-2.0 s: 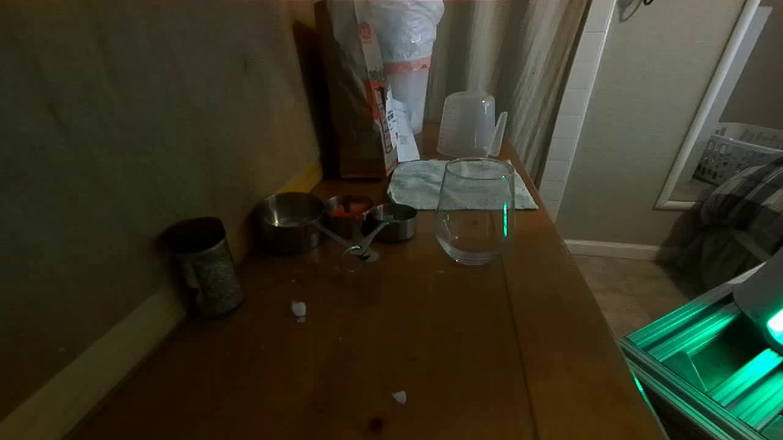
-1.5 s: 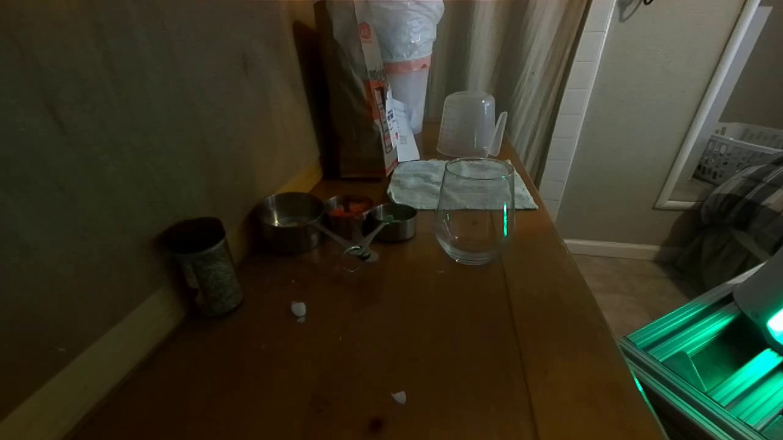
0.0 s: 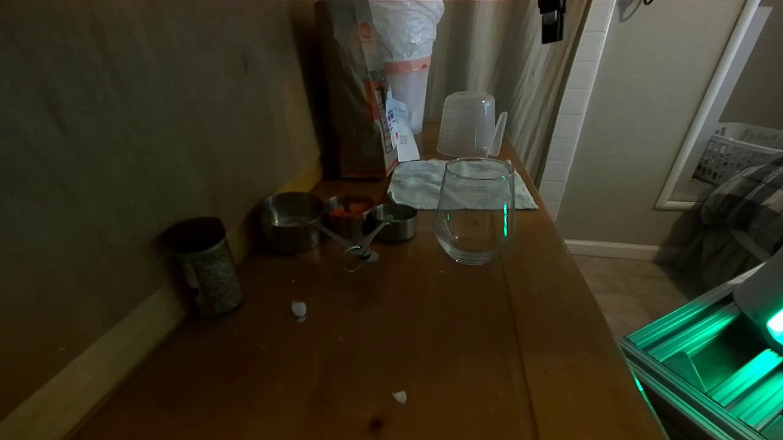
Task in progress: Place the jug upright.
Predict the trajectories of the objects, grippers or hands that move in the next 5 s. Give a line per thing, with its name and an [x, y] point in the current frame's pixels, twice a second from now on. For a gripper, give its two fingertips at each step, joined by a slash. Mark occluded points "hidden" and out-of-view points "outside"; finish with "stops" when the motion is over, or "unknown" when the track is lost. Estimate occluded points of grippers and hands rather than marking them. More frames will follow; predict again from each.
translucent plastic measuring jug: [469, 125] [469, 125] [469, 125] [469, 125] [469, 125] [469, 125] [469, 125] [469, 125] [469, 124] [473, 121] [477, 103]
gripper: [556, 41]/[551, 43] [540, 50]/[532, 55] [520, 75]/[513, 86] [519, 98]/[519, 113] [503, 109]/[506, 126] [502, 123]/[505, 134] [502, 120]/[505, 133] [497, 114]/[501, 131] [499, 123]/[500, 130] [497, 122]/[498, 125] [487, 100]/[486, 103]

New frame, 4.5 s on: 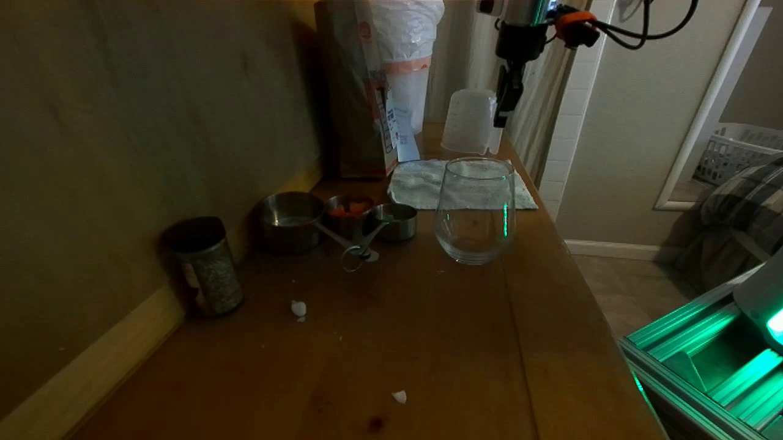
translucent plastic measuring jug: [472, 122] [477, 104] [481, 86] [486, 74] [495, 87] [486, 104] [481, 109] [475, 110] [443, 116] [434, 133] [434, 133]
gripper: [498, 122]/[499, 126] [488, 103]/[487, 106] [484, 60]/[482, 61] [481, 42]/[479, 41] [492, 48]/[490, 45] [482, 62]/[480, 58] [472, 78]/[470, 73] [473, 80]/[465, 63] [471, 74]/[461, 53] [472, 79]/[458, 60] [477, 99]/[459, 75]

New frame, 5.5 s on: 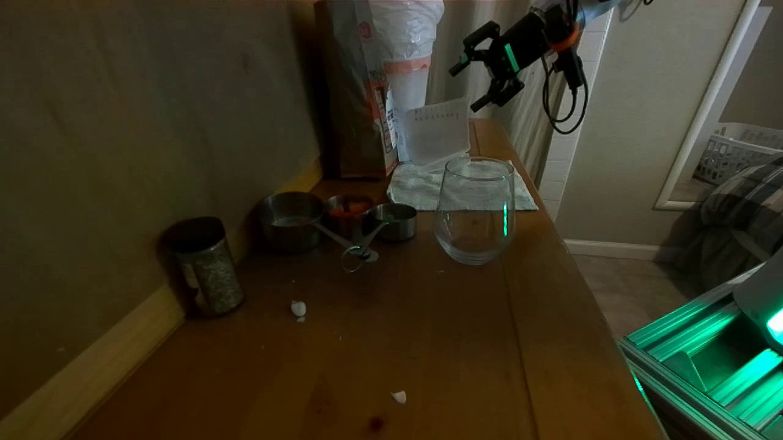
translucent plastic measuring jug: [434, 133] [435, 133] [439, 133] [445, 123] [440, 106] [452, 93] [467, 97] [481, 100] [490, 105] [484, 112] [478, 120]
gripper: [473, 111]/[453, 78] [465, 116]/[452, 93] [456, 109]/[453, 101] [451, 93]/[451, 91] [444, 70]/[443, 68] [451, 59]/[450, 58] [475, 74]/[474, 74] [485, 75]/[484, 75] [469, 87]/[468, 87] [464, 99]/[459, 100] [465, 85]/[445, 89]

